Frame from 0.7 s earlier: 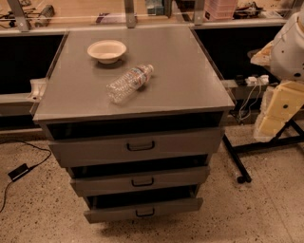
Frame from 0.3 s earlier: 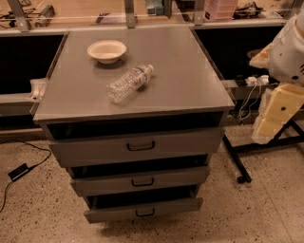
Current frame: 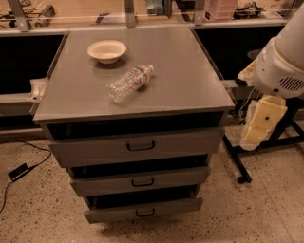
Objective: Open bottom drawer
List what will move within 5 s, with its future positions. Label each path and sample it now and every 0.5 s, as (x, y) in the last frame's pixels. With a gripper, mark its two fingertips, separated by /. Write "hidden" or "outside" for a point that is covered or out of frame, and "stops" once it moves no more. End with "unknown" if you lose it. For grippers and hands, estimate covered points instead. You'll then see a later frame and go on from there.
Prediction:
robot gripper with yellow fingers: (238, 76)/(246, 149) (220, 110)/(228, 183) (210, 130)/(219, 202) (204, 142)/(215, 213) (200, 160)/(214, 224) (197, 175)/(213, 232) (191, 182)/(209, 234) (185, 189)/(205, 237) (185, 191)/(204, 238) (183, 192)/(203, 238) (174, 194)/(192, 237)

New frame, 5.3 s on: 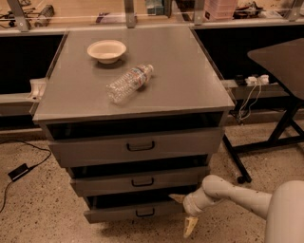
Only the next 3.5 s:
grey drawer with black handle: (143, 203) (143, 204) (143, 204) (143, 206) (144, 210) (144, 215) (145, 220) (145, 223)
robot gripper with yellow fingers: (169, 196)/(185, 237) (168, 198)/(180, 233) (167, 199)/(176, 228) (165, 204)/(172, 227) (161, 212)/(169, 233) (157, 222)/(166, 240) (157, 231)/(168, 241) (158, 236)/(171, 241)

